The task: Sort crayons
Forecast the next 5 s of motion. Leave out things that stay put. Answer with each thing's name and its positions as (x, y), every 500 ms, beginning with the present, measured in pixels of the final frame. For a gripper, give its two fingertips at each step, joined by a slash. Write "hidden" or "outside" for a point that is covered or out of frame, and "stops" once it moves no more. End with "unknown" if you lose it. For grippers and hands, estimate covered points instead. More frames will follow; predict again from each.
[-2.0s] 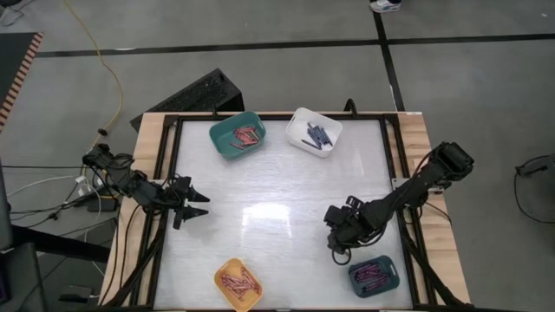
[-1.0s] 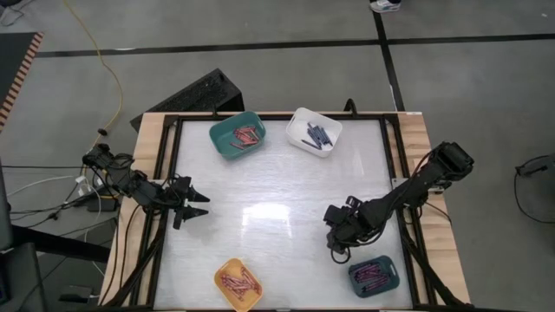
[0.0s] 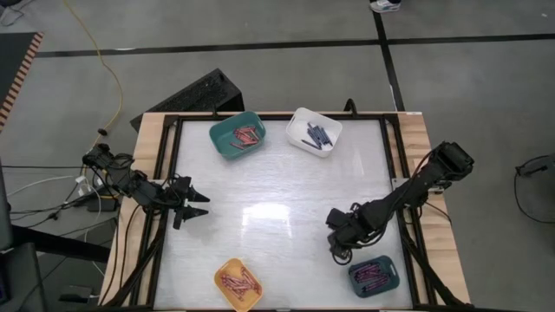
robot's right gripper: (337, 239)/(343, 228) (335, 240)/(341, 229) (333, 239)/(339, 229) (337, 247)/(343, 236) (337, 242)/(344, 232) (339, 244)/(347, 234) (340, 246)/(345, 240) (340, 242)/(341, 242) (330, 235)/(330, 235) (329, 236)/(329, 236) (325, 234)/(325, 234)

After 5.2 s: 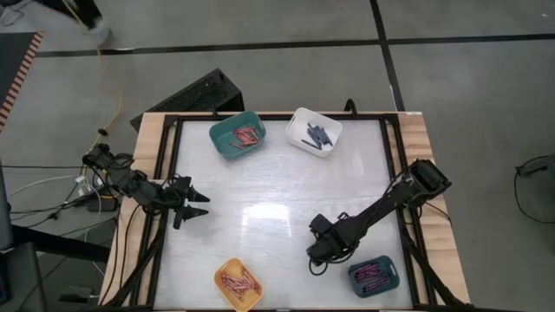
robot's right gripper: (325, 236)/(325, 236) (320, 260)/(320, 260) (371, 270)/(371, 270) (381, 271)/(381, 271) (374, 270)/(374, 270) (369, 274)/(369, 274) (366, 281)/(367, 277) (366, 280)/(367, 277) (345, 277)/(346, 273) (301, 249)/(300, 245) (306, 219)/(305, 214)

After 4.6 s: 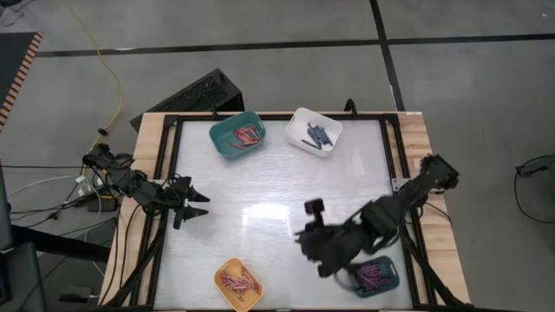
robot's left gripper: (210, 201)/(209, 211) (210, 201)/(209, 211) (210, 201)/(209, 211) (210, 201)/(209, 211) (210, 201)/(209, 211) (210, 201)/(209, 211) (211, 188)/(211, 202) (211, 200)/(207, 213) (211, 214)/(203, 227) stops
robot's right gripper: (297, 242)/(296, 237) (310, 214)/(309, 209) (326, 194)/(326, 189) (335, 194)/(334, 190) (344, 190)/(344, 186) (351, 187)/(351, 184) (347, 187)/(347, 184) (347, 183)/(348, 180) (348, 179)/(349, 175) (346, 192)/(346, 189) (345, 178)/(346, 175)

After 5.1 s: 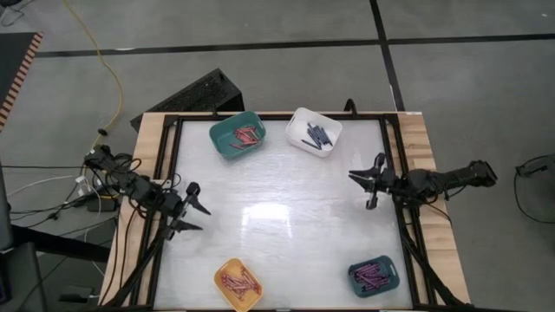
robot's left gripper: (211, 215)/(203, 229) (211, 213)/(205, 227) (213, 202)/(209, 217) (213, 203)/(209, 217) (213, 203)/(209, 217) (217, 188)/(215, 202) (216, 169)/(219, 181) (212, 157)/(217, 168) (210, 152)/(216, 161) stops

